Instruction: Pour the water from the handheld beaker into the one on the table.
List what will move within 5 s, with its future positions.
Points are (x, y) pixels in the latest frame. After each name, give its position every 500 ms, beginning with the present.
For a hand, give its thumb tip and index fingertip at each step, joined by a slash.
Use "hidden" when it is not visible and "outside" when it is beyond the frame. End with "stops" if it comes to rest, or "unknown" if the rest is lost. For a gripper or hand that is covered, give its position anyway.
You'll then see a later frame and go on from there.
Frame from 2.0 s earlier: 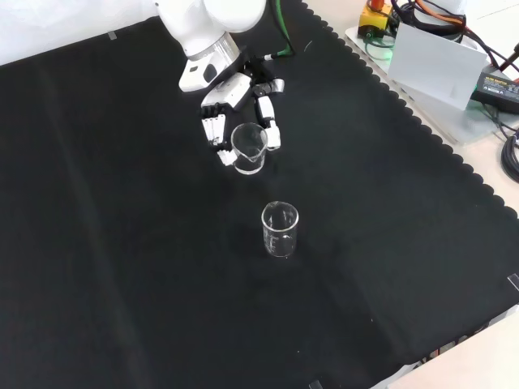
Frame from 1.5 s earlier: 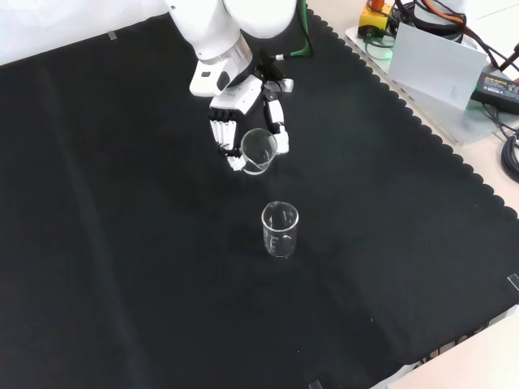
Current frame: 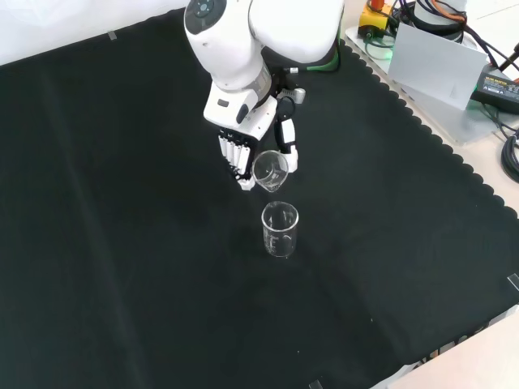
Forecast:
clear glass beaker: (269, 170) (270, 174) (270, 176) (275, 176) (279, 178) (283, 180) stops
white five-fingered robot hand: (291, 169)/(249, 186) (292, 172)/(250, 190) (291, 173)/(250, 191) (295, 174)/(254, 192) (298, 175)/(258, 194) (302, 176)/(262, 197) stops

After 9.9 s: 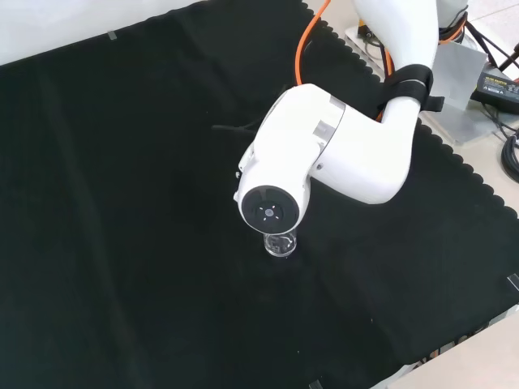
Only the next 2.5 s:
clear glass beaker: hidden hidden hidden (283, 174) (276, 169) (270, 165)
white five-fingered robot hand: (300, 177)/(263, 200) (302, 176)/(264, 199) (302, 173)/(263, 196) (301, 171)/(259, 194) (296, 166)/(254, 188) (291, 161)/(248, 182)

